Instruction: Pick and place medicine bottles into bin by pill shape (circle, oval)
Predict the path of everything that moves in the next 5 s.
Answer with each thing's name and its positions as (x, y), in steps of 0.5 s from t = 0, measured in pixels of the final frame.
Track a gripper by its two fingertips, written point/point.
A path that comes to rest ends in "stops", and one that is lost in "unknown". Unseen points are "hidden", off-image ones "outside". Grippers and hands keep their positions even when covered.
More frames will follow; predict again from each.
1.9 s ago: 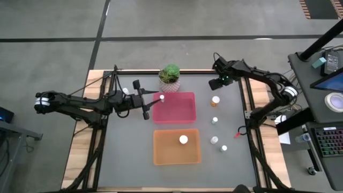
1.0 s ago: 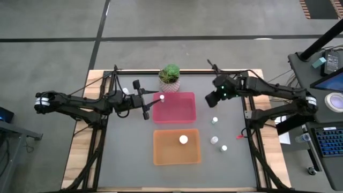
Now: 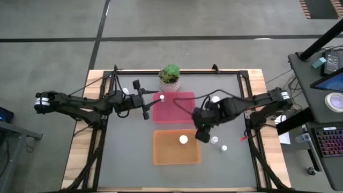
robot's right gripper: (198, 128)/(199, 124) (193, 148)/(194, 144) (193, 154)/(192, 150) (192, 153)/(191, 149) (190, 152)/(189, 148) (189, 153)/(188, 149) (189, 154)/(188, 149) (191, 154)/(189, 146) (186, 148)/(185, 139) (189, 137)/(188, 129) (195, 126)/(194, 119)

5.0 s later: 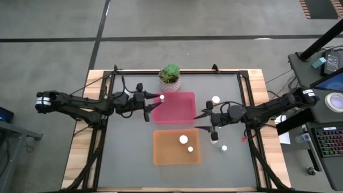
robot's left gripper: (160, 96)/(162, 102) (160, 96)/(162, 100) (154, 96)/(158, 100) (152, 95)/(156, 99) (132, 98)/(136, 101) (132, 100)/(137, 102) (129, 99)/(137, 103) (129, 98)/(137, 102) (129, 99)/(137, 103) stops
robot's right gripper: (195, 126)/(194, 119) (198, 119)/(197, 112) (207, 116)/(206, 109) (213, 115)/(213, 108) stops

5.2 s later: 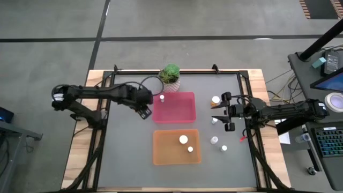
amber pill bottle with white cap: hidden (156, 120) (165, 127) hidden hidden hidden hidden hidden hidden (160, 139) (160, 139)
robot's left gripper: (140, 103)/(144, 108) (158, 116)/(159, 124) (166, 125)/(166, 133) (168, 137)/(168, 145) (168, 139)/(167, 146) (165, 138)/(165, 145) (161, 136)/(161, 144) (161, 135)/(161, 145) (161, 133)/(161, 143) (167, 118)/(167, 129) (171, 112)/(170, 123)
robot's right gripper: (213, 114)/(213, 107) (214, 113)/(213, 106) (214, 112)/(213, 105) (214, 112)/(213, 105) (214, 112)/(213, 105) (214, 112)/(213, 105) (214, 112)/(213, 105) (213, 112)/(213, 105) (213, 112)/(213, 105) (212, 111)/(213, 104) (211, 108)/(211, 101)

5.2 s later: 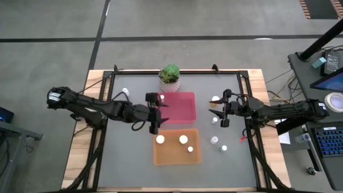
white medicine bottle with pale label: (125, 92) hidden hidden hidden (125, 92) (125, 92) (125, 92) (125, 92) (125, 92) hidden (163, 103)
robot's left gripper: (169, 107)/(169, 117) (164, 92)/(167, 102) (160, 83)/(165, 92) (143, 77)/(150, 84) (126, 84)/(134, 87) (123, 87)/(130, 90) (121, 89)/(129, 92) (123, 89)/(127, 91) (124, 88)/(128, 90) (141, 88)/(144, 91) (161, 97)/(161, 102)

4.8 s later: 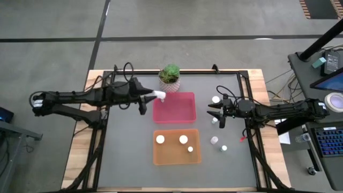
white medicine bottle with pale label: (159, 94) (168, 117) (167, 132) (172, 131) (176, 130) (184, 127) (183, 129) (177, 135) hidden hidden hidden
robot's left gripper: (155, 92)/(156, 96) (165, 111)/(162, 117) (165, 125)/(161, 130) (164, 130)/(160, 135) (173, 126)/(169, 131) (183, 122)/(181, 126) (178, 121)/(178, 126) (176, 132)/(177, 137) (174, 140)/(175, 145) (170, 137)/(171, 141) (172, 138)/(173, 142)

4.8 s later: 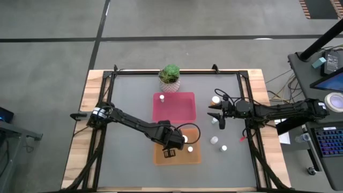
robot's left gripper: (170, 138)/(171, 143) (171, 137)/(172, 141) (171, 136)/(172, 142) (172, 135)/(173, 142) (176, 133)/(176, 141) (175, 127)/(173, 134) (171, 105)/(171, 112) (163, 97)/(165, 105) stops
robot's right gripper: (207, 112)/(208, 107) (207, 112)/(208, 107) (207, 112)/(208, 107) (207, 112)/(208, 107) (207, 112)/(208, 107) (207, 109)/(208, 104) (207, 102)/(208, 99) (205, 103)/(206, 101) (205, 110)/(207, 109) (214, 121)/(215, 119) (215, 124)/(218, 121)

